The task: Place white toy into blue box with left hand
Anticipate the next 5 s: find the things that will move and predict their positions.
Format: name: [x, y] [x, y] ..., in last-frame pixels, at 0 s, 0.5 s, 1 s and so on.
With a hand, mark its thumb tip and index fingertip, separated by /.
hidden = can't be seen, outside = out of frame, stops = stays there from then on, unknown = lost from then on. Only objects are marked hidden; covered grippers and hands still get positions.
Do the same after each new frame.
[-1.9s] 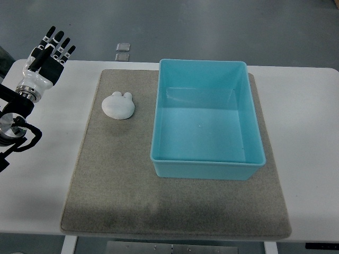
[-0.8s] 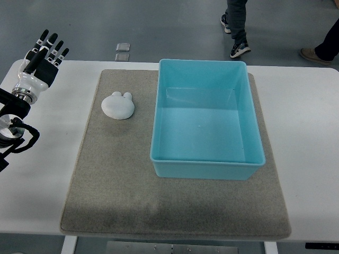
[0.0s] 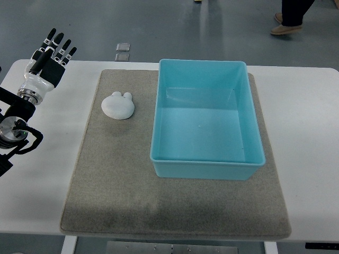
left robot hand: [51, 50]/[55, 29] [52, 50]/[55, 30] [58, 54]/[62, 33] [81, 54]/[74, 32] [99, 65]/[95, 42] [107, 94]/[113, 64] [107, 114]/[121, 82] [106, 119]/[124, 90] [110, 120]/[128, 93] [112, 121]/[129, 97] [113, 115]/[126, 99]

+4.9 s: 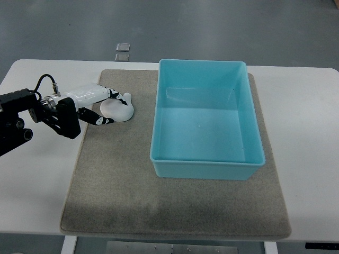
white plush toy: [117, 108] [113, 90] [153, 61] [187, 90] [198, 110] [199, 118] [197, 124] [196, 130] stops
left robot hand: [113, 121]/[127, 105] [112, 97]/[121, 83] [152, 68]/[161, 51] [186, 97]/[197, 81] [191, 121]/[210, 97] [162, 98]/[170, 75] [126, 66]/[118, 45] [90, 34]/[67, 17] [62, 26]/[44, 21] [54, 26]/[39, 24] [58, 27]/[45, 25]

